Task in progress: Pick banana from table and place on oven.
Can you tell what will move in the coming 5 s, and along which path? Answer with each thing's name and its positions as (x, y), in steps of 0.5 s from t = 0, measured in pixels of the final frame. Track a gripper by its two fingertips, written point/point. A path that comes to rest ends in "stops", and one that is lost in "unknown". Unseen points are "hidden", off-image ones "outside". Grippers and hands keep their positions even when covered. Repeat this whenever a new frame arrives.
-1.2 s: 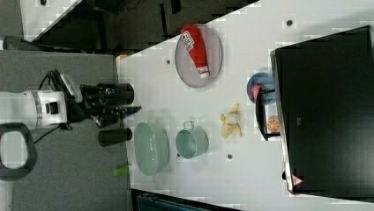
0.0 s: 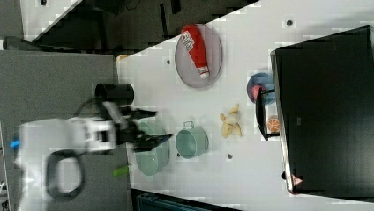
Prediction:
peeled banana plush toy: (231, 121) (231, 121) (231, 121) (229, 120) (223, 118) (214, 117) (204, 118) (194, 118) (252, 122) (310, 127) (310, 133)
black robot gripper: (157, 113)/(173, 135) (207, 111)/(221, 132) (217, 113)/(231, 130) (222, 115)/(235, 127) (219, 116)/(230, 123) (210, 116)/(222, 123) (197, 117)/(211, 127) (185, 118)/(201, 131) (243, 120)/(258, 136) (298, 121)/(313, 141) (236, 114)/(252, 135)

